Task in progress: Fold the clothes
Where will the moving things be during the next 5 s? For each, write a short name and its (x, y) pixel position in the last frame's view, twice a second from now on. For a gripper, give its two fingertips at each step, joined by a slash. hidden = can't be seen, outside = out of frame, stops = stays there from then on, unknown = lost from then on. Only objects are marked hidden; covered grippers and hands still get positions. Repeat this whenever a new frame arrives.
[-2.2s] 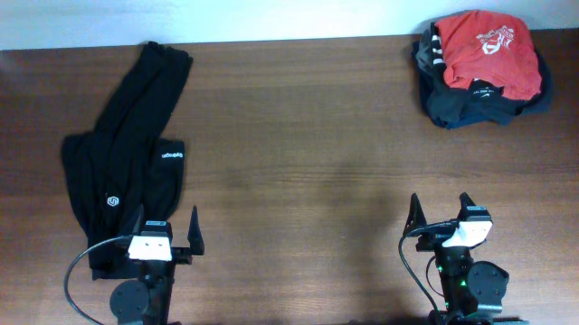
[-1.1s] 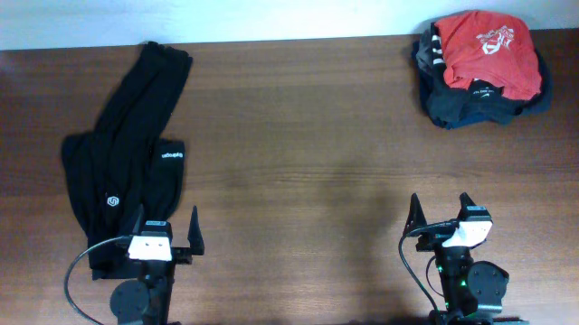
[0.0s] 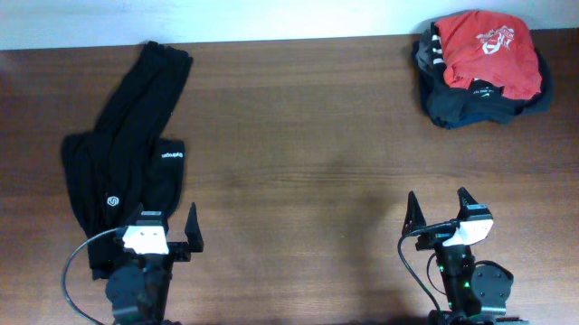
black t-shirt: (127, 161) (127, 161) (127, 161) (127, 161) (127, 161) (127, 161) (127, 161) (127, 161) (136, 160) (173, 160) (214, 163)
robot's left gripper: (143, 205)/(192, 204) (135, 183)/(184, 180) (143, 156)/(188, 152) (162, 168)/(191, 161) (169, 164)/(196, 157) (155, 163)/(184, 157) (168, 159)/(194, 157) (172, 160)/(178, 160) (175, 145)/(175, 145) (193, 97)/(193, 97) (203, 45)/(203, 45)
robot's right gripper: (411, 192)/(458, 188) (408, 173)/(453, 169) (406, 134)/(449, 137) (390, 134)/(426, 138) (390, 131)/(426, 135) (387, 130)/(422, 135) (386, 131)/(421, 136) (386, 132)/(421, 136) (386, 127)/(420, 131) (384, 104)/(416, 108) (350, 127)/(378, 122)

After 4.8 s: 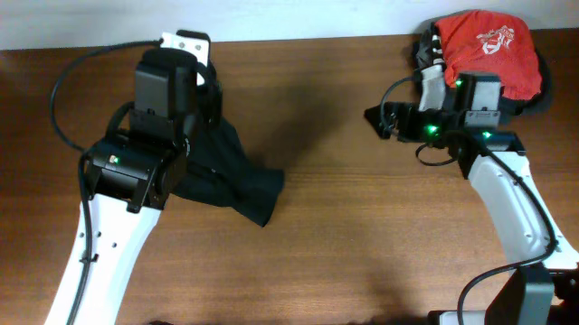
black t-shirt: (206, 162) (225, 163) (244, 164) (222, 163) (220, 163) (219, 162) (218, 162) (219, 159) (271, 116) (279, 145) (291, 168)
robot's left gripper: (196, 80)/(196, 80) outside (236, 98)/(236, 98) (163, 99)/(163, 99) (147, 95)/(147, 95) (143, 95)/(143, 95) (149, 96)/(149, 96) (142, 75)/(142, 75) (101, 54)/(101, 54) (105, 99)/(105, 99) (147, 107)/(147, 107)
robot's right gripper: (366, 114)/(395, 114) (351, 127)/(378, 122) (378, 113)/(404, 111) (339, 118)/(371, 114) (331, 120)/(357, 127) (331, 118)/(349, 132) (329, 126)/(335, 131) (343, 121)/(343, 121) (415, 85)/(415, 85) (455, 121)/(456, 122) (429, 118)/(430, 118)

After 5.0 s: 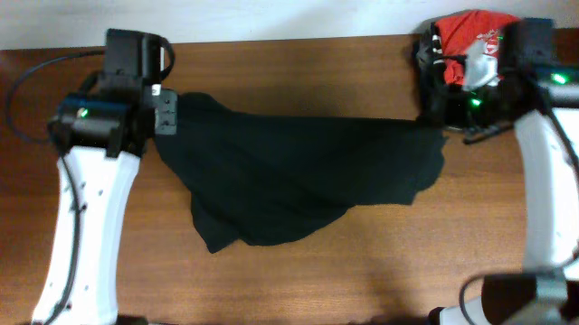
black t-shirt: (291, 168) (283, 172) (280, 174) (280, 173) (280, 173) (280, 173) (280, 166) (281, 146) (288, 114) (277, 173) (287, 190)
robot's left gripper: (147, 107)/(147, 107) (168, 108)/(168, 108) (172, 106)/(172, 106) (172, 104)/(172, 104) (172, 103)/(172, 103) (172, 103)/(172, 103) (172, 102)/(172, 102) (158, 61)/(158, 61) (91, 36)/(91, 36) outside (102, 80)/(102, 80)
robot's right gripper: (429, 118)/(430, 118) (383, 123)/(384, 123) (373, 130)/(376, 131) (383, 133)/(398, 136) (385, 131)/(408, 133) (387, 141)/(403, 143) (393, 139)/(394, 140) (425, 78)/(425, 78) (507, 54)/(507, 54) outside (491, 110)/(491, 110)

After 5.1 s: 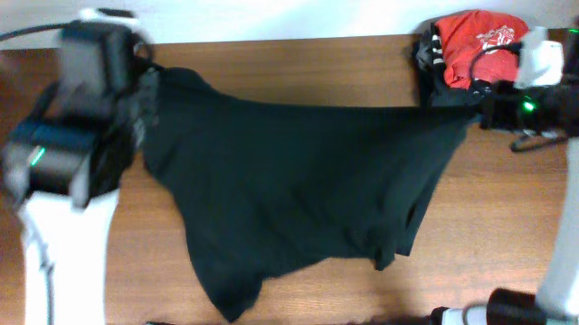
black t-shirt: (291, 183) (287, 158) (288, 149) (286, 172) stops
robot's left gripper: (117, 78)/(117, 78) (158, 56)/(158, 56) (171, 37)/(171, 37) (181, 95)/(181, 95) (184, 121)/(184, 121) (173, 135)/(192, 139) (165, 105)/(194, 109) (224, 155)/(252, 166) (233, 226)/(259, 230) (231, 263)/(256, 263) (247, 272)/(247, 272)
robot's right gripper: (480, 108)/(481, 109) (414, 78)/(414, 78) (411, 67)/(411, 67) (415, 111)/(415, 111) (416, 125)/(416, 125) (412, 135)/(421, 137) (435, 127)/(451, 130) (446, 170)/(469, 174) (417, 188)/(435, 193) (415, 185)/(434, 189) (412, 186)/(431, 191)

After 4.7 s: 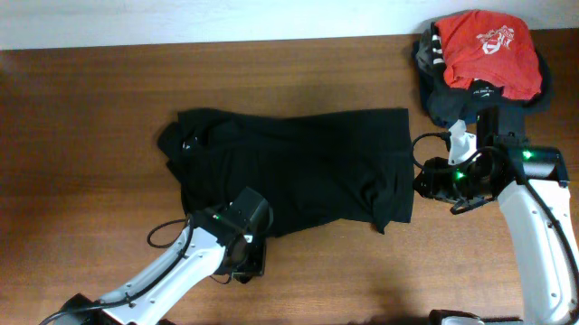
robot's left gripper: (235, 266)/(259, 267) (238, 252)/(238, 252) (231, 226)/(231, 226) (227, 223)/(227, 223) (227, 222)/(227, 222) (221, 218)/(221, 218) (206, 214)/(206, 214) (206, 213)/(206, 213) (207, 215)/(207, 215) (204, 223)/(204, 223) (201, 211)/(201, 211)
robot's right gripper: (414, 185)/(433, 190) (408, 198)/(426, 203) (375, 221)/(390, 222) (379, 216)/(389, 218) (374, 219)/(383, 221) (401, 213)/(402, 213) (421, 218)/(433, 222) (390, 229)/(408, 233) (390, 232)/(404, 235) (400, 240)/(400, 240) (415, 229)/(416, 229)

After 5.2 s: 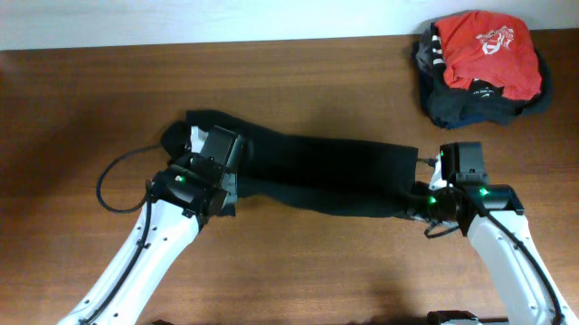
black t-shirt: (282, 170) (280, 162) (280, 162) (283, 163) (283, 163) (316, 167) (301, 164) (297, 164) stops
robot's left gripper: (205, 177)/(205, 177) (201, 137)/(201, 137) (196, 135)/(217, 132) (190, 127)/(234, 133) (180, 120)/(225, 125) (148, 128)/(194, 128) (146, 129)/(193, 129) (147, 129)/(193, 129) (188, 148)/(227, 152) (206, 148)/(232, 154) (222, 161)/(222, 161)
robot's right gripper: (415, 203)/(415, 203) (408, 170)/(408, 170) (391, 165)/(413, 171) (390, 172)/(421, 180) (402, 176)/(404, 176) (452, 179)/(453, 180) (392, 163)/(392, 163) (327, 168)/(359, 165) (353, 152)/(389, 151) (360, 151)/(397, 151) (371, 151)/(386, 150)

